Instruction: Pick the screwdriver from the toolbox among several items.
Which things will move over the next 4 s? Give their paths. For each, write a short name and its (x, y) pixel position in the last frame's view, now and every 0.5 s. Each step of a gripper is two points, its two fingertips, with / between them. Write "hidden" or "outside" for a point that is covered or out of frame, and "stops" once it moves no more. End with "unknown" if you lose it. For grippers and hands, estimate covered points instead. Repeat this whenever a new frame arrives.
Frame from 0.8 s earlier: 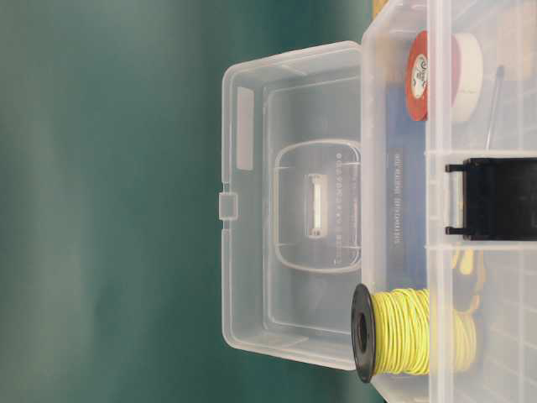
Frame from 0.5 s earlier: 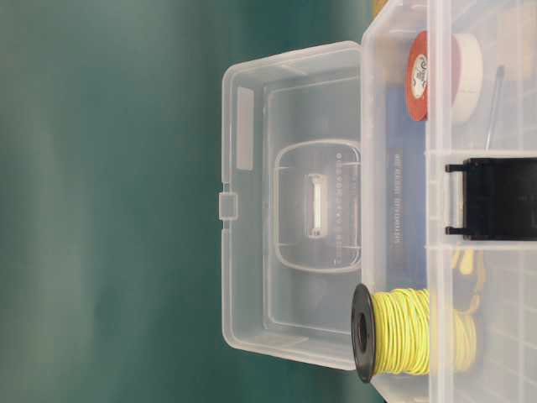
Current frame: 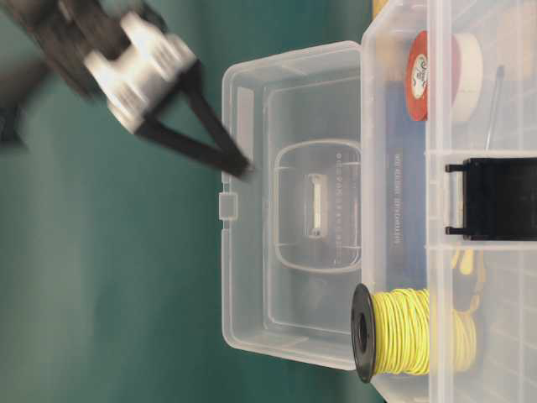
yellow and black screwdriver: (479, 206) (479, 206) (475, 205) (342, 184) (375, 181) (519, 193) hidden hidden hidden
black robot gripper: (247, 176)/(252, 168) (435, 235)/(436, 225) (472, 234)/(467, 220) (346, 213)/(348, 195) (385, 214)/(390, 189) (532, 232)/(535, 200) outside (334, 167)/(341, 153) outside

